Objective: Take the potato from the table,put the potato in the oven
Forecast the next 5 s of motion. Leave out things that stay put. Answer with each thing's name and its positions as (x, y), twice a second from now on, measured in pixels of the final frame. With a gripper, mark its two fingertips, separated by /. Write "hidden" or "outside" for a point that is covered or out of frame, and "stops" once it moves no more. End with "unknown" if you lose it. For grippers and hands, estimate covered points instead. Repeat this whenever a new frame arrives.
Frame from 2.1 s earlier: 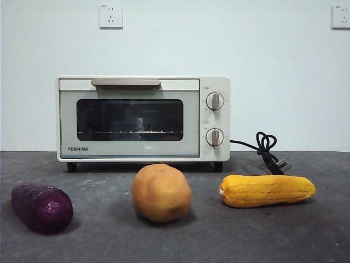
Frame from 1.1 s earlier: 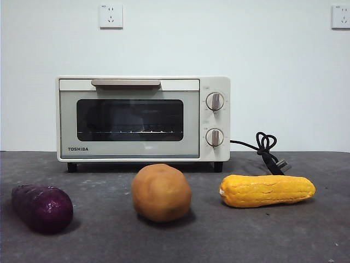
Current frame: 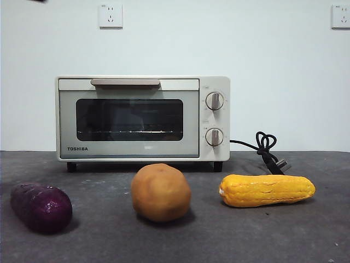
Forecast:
orange-brown potato: (161, 193) (161, 193) (161, 193) (161, 193) (161, 193) (161, 193) (161, 193) (161, 193) (153, 163) (143, 106) (155, 116)
toaster oven door with glass window: (129, 118) (129, 118) (129, 118) (125, 122) (116, 145) (113, 163) (112, 167) stops
left gripper: (43, 2)/(45, 1) (97, 53)/(99, 51) (117, 80)/(120, 79) (124, 91)/(126, 89) (104, 121)/(107, 119) outside outside outside outside outside outside
right gripper: outside outside outside outside outside (210, 25)/(261, 76) (159, 97)/(218, 123) (127, 186)/(195, 185) (126, 173)/(180, 171) (121, 109)/(164, 118) (138, 119)/(170, 126)

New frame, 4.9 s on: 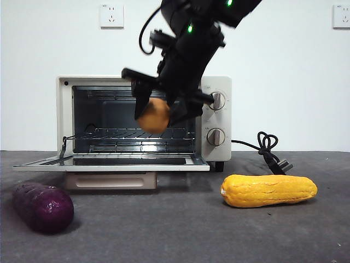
orange-brown potato: (153, 116) (164, 119) (160, 121) (157, 122) (157, 122) (157, 122) (157, 122) (157, 122) (159, 119) (160, 113) (160, 114)
toaster oven door with glass window: (112, 167) (112, 167) (112, 167) (112, 167) (112, 167) (112, 167) (112, 167) (112, 167) (113, 161) (122, 132) (126, 117)
left gripper: outside outside outside outside (31, 72)/(33, 70) (27, 143)/(29, 140) (27, 173)/(29, 171) (34, 181)/(36, 179) (38, 174)/(40, 172) (50, 148)/(52, 145) (61, 119)/(62, 116)
right gripper: (136, 119)/(168, 125) (148, 122)/(181, 128) (144, 114)/(189, 124) (156, 86)/(205, 98) outside outside outside outside outside outside outside

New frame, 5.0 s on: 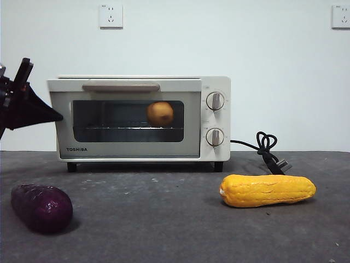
left gripper: (61, 119)/(62, 117) (59, 98)/(60, 96) (53, 60)/(55, 58) (29, 18)/(31, 16) outside outside outside outside outside outside outside

